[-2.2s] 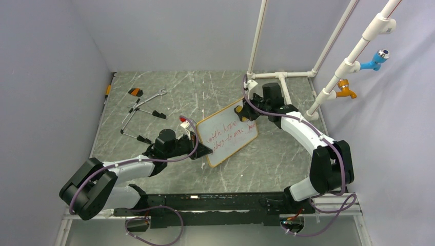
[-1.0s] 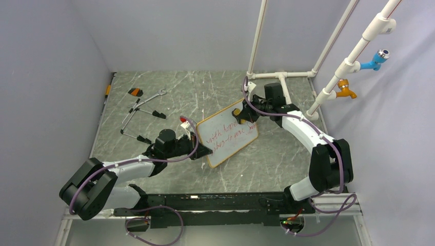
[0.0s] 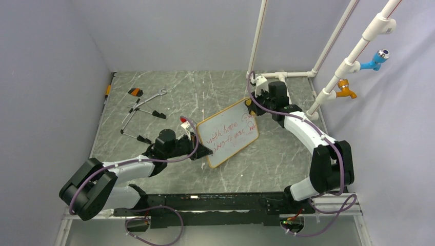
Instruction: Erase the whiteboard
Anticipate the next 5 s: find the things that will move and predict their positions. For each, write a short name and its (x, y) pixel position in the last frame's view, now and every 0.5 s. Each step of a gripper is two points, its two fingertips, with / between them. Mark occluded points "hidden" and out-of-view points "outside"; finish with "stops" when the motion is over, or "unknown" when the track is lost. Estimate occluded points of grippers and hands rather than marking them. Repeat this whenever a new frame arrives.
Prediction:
yellow and black eraser: (251, 107) (244, 111) (247, 107) (245, 110) (246, 111) (245, 112) (247, 112) (250, 110) (250, 111) (247, 113) (237, 115)
robot's right gripper: (250, 107)/(250, 106) (244, 110)/(244, 110) (246, 107)/(246, 107) (250, 105)/(250, 104) (242, 112)/(242, 111) (246, 110)/(246, 110) (245, 112)/(246, 111) (246, 113)/(247, 112) (253, 108)/(254, 107) (245, 114)/(245, 113) (241, 112)/(241, 111)

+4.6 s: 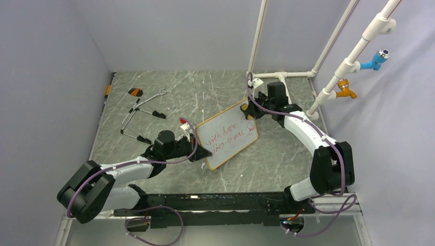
yellow and black eraser: (247, 111) (233, 116) (212, 130) (237, 111) (224, 124) (226, 124) (244, 110) (247, 111) (231, 121) (221, 126) (219, 129)
robot's right gripper: (247, 111)/(247, 111) (232, 115)/(233, 115) (212, 129)/(212, 129) (237, 111)/(238, 111) (214, 131)/(214, 131) (224, 123)/(224, 122) (245, 110)/(246, 109) (248, 111)/(248, 111) (228, 122)/(228, 121) (229, 119)/(230, 119) (216, 131)/(216, 130)

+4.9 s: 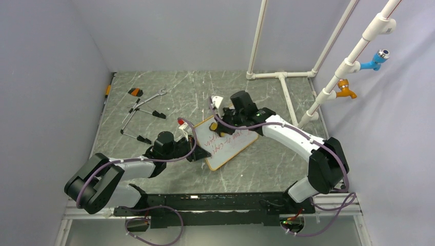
yellow and black eraser: (217, 130) (230, 120) (208, 133) (208, 136) (222, 126) (218, 132) (228, 121) (232, 116) (225, 120) (224, 125) (220, 129)
robot's right gripper: (217, 130)/(217, 129) (229, 119)/(230, 119) (209, 132)/(209, 132) (218, 122)/(218, 122) (220, 125)/(221, 125) (216, 132)/(216, 132) (236, 113)/(237, 113) (210, 129)/(211, 128) (226, 118)/(226, 118) (218, 129)/(218, 128) (218, 130)/(218, 130)

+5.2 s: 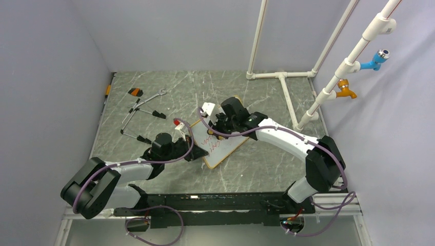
yellow-framed whiteboard: (222, 132) (222, 132) (222, 132) (223, 132) (225, 133) (227, 134) (228, 133) (228, 133) (221, 129) (215, 117) (216, 115)
yellow and black eraser: (215, 134) (230, 121) (215, 132) (228, 117) (217, 122) (222, 122) (223, 123) (226, 124) (233, 126) (232, 132) (232, 133)
robot's left gripper: (208, 153)/(208, 153) (208, 152)/(208, 152) (209, 152)/(209, 152) (210, 152)/(210, 152) (211, 152)/(211, 152) (212, 153)/(212, 153) (213, 151)/(213, 151) (211, 151)/(211, 151) (203, 147)/(203, 147) (198, 138)/(198, 138) (197, 137)/(198, 137)
robot's right gripper: (215, 132)/(215, 132) (229, 120)/(229, 120) (215, 131)/(215, 130) (232, 113)/(233, 112) (210, 127)/(211, 126) (226, 117)/(227, 116) (223, 122)/(224, 121) (226, 124)/(226, 123) (233, 125)/(233, 125) (232, 132)/(232, 131) (231, 133)/(231, 132)

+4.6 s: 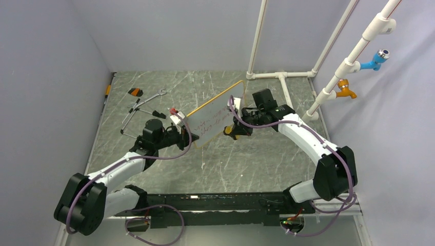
yellow-framed whiteboard: (215, 114) (216, 116) (216, 117) (217, 119) (218, 120) (220, 122) (221, 125) stops
yellow and black eraser: (232, 133) (232, 133) (232, 133) (232, 134) (232, 134) (226, 134) (221, 134) (217, 134) (212, 139) (216, 135) (218, 133)
robot's left gripper: (198, 136)/(198, 136) (197, 137)/(198, 137) (199, 130)/(200, 132) (199, 126)/(200, 127) (201, 126)/(201, 126) (201, 130)/(201, 130) (203, 132)/(203, 132) stops
robot's right gripper: (231, 133)/(231, 132) (231, 133)/(231, 132) (231, 133)/(231, 133) (231, 134)/(232, 134) (231, 135)/(231, 135) (218, 134)/(218, 134) (210, 142)/(210, 141) (215, 133)/(215, 133) (211, 139)/(212, 138) (210, 139)/(210, 139) (216, 127)/(217, 127)

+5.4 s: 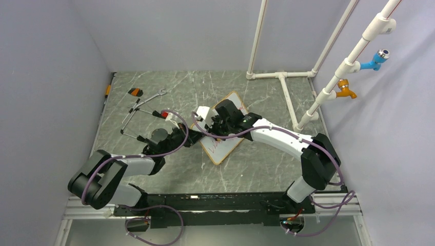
robot's right gripper: (213, 135)/(213, 134) (212, 137)/(212, 137) (218, 131)/(218, 131) (214, 144)/(214, 143) (222, 133)/(222, 133) (222, 132)/(223, 132) (216, 140)/(216, 140) (218, 138)/(218, 138) (221, 134)/(221, 134) (216, 139)/(216, 139) (219, 136)/(219, 135)

